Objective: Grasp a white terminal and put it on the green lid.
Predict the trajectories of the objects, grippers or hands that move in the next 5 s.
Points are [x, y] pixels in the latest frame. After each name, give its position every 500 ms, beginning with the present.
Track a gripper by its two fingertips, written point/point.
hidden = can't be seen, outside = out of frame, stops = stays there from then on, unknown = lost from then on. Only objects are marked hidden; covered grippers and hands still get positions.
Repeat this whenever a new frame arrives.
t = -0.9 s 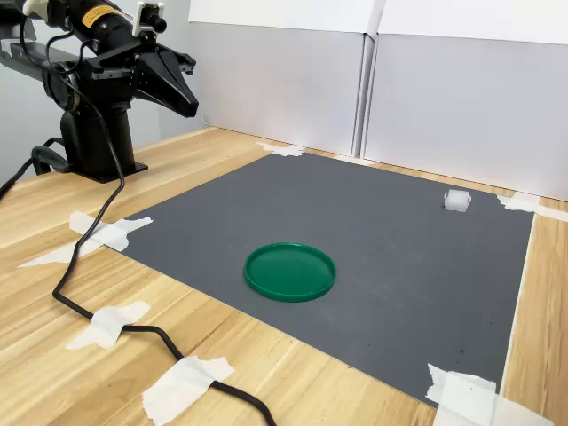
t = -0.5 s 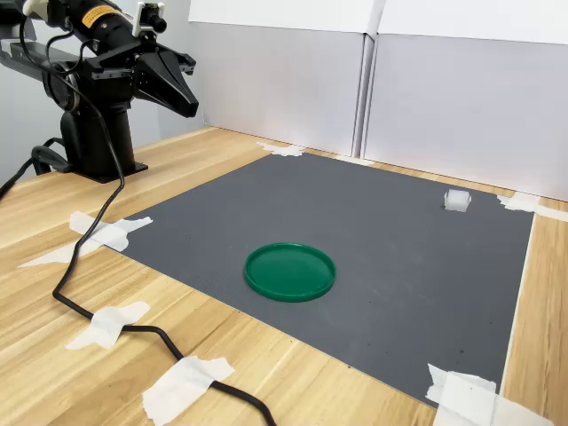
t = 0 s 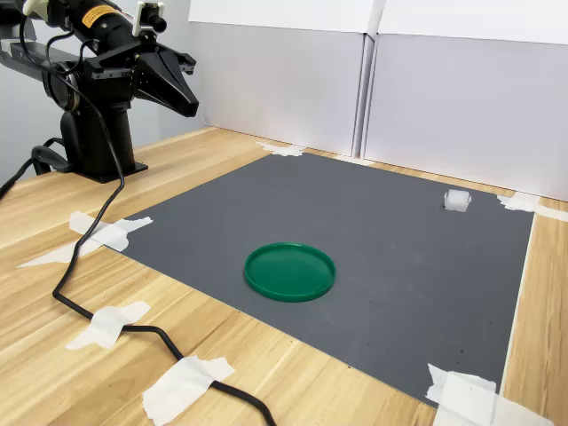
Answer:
white terminal block: [457, 201] [457, 201] [457, 201] [457, 201] [457, 201] [457, 201] [457, 201] [457, 201] [460, 185] [446, 134] [358, 140]
black robot gripper: [190, 114]/[194, 111] [196, 98]/[201, 95] [204, 94]/[210, 91] [237, 104]/[243, 101] [337, 103]/[342, 100] [418, 122]/[421, 117] [440, 175]/[443, 167] [454, 207]/[457, 198] [458, 191]/[461, 184] [444, 136]/[446, 131] [353, 141]/[359, 135]

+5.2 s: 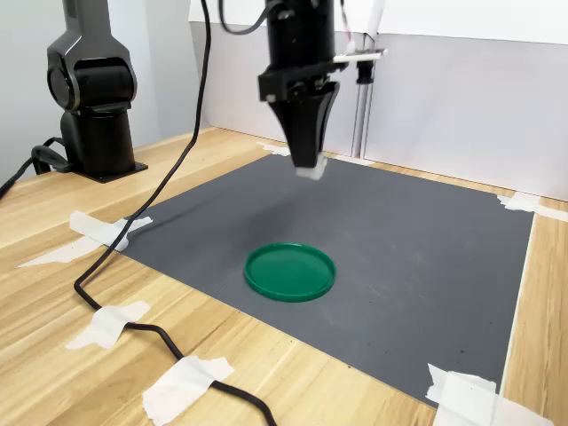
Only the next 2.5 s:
white terminal block: [311, 166] [279, 242] [276, 261] stops
black robot gripper: [304, 166]/[312, 160] [271, 243]/[283, 234] [269, 258]/[282, 249] [265, 226]/[292, 207] [239, 143]/[254, 132] [217, 76]/[223, 73]

